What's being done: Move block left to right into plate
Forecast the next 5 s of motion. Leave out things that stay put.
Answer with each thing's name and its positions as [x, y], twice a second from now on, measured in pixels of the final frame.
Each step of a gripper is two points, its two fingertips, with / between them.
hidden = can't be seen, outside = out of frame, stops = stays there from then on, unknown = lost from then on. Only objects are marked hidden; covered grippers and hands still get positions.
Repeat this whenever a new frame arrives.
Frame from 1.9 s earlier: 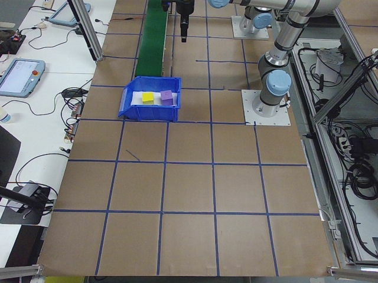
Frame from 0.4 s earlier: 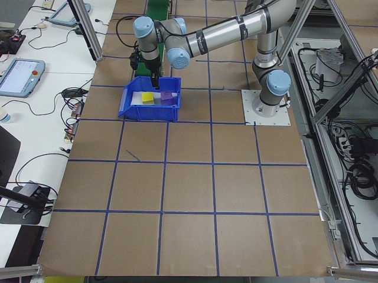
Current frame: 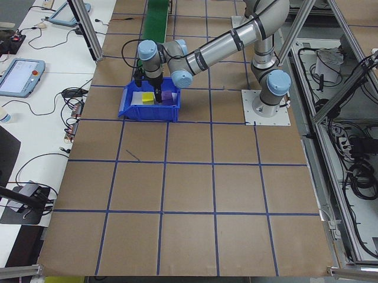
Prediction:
purple block: [167, 98] [167, 98] [165, 94] [161, 86] [158, 79] [155, 70] [153, 59] [152, 61] [151, 62] [152, 59] [152, 55]
robot's left gripper: [160, 101]/[159, 88] [164, 102]/[162, 90] [165, 98]/[164, 96] [162, 96]/[162, 94] [155, 80]/[155, 78] [152, 60]/[152, 58] [151, 57]/[152, 55] [148, 63]/[150, 55] [149, 64]/[151, 53] [147, 60]/[148, 49] [145, 80]/[143, 67]

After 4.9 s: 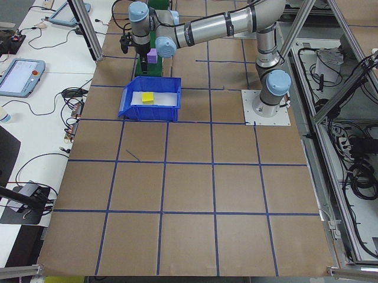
purple block: [152, 56] [152, 52] [153, 48] [153, 44] [154, 41] [154, 38] hidden hidden hidden hidden hidden
yellow block: [148, 98] [148, 98] [148, 98] [148, 97] [148, 80] [149, 64] [149, 61] [150, 61] [151, 61] [151, 62] [151, 58]
robot's left gripper: [145, 77]/[143, 64] [145, 94]/[143, 81] [149, 102]/[146, 90] [148, 100]/[148, 99] [146, 93]/[146, 91] [149, 68]/[149, 66] [152, 51]/[152, 50] [149, 57]/[150, 55] [151, 65]/[153, 55] [149, 61]/[152, 50] [156, 50]/[158, 38]
robot's right gripper: outside outside outside outside outside outside [159, 1]/outside [162, 5]/outside [161, 5]/outside [158, 5]/outside [154, 10]/[157, 5]

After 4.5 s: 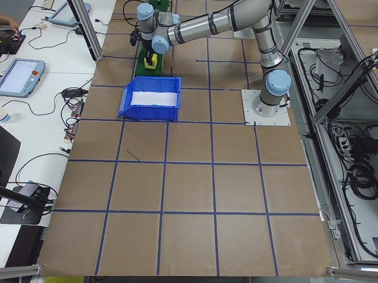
yellow block: [151, 62] [151, 58] [151, 55] [152, 51] [152, 47] [153, 43] [153, 40] [153, 37] [154, 34] [154, 31] [155, 28]
robot's left gripper: [149, 61]/[152, 50] [156, 50]/[158, 39] [178, 42]/[178, 30] stops
robot's right gripper: [158, 5]/outside [154, 10]/[157, 5] [152, 12]/[156, 9] [153, 15]/[156, 12] [156, 19]/[158, 14] [158, 18]/[158, 15] [159, 6]/[159, 4] outside outside outside outside

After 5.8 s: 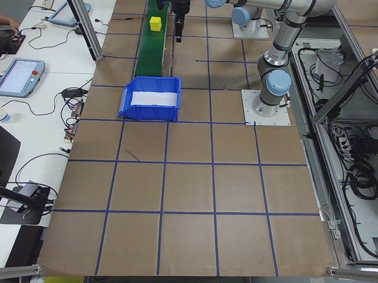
yellow block: [155, 24] [156, 21] [157, 18] [157, 16] [157, 14] hidden hidden hidden hidden hidden hidden
robot's right gripper: outside outside [151, 4]/outside [152, 10]/[156, 6] [157, 16]/[159, 13] [158, 11]/[159, 8] outside outside outside outside outside

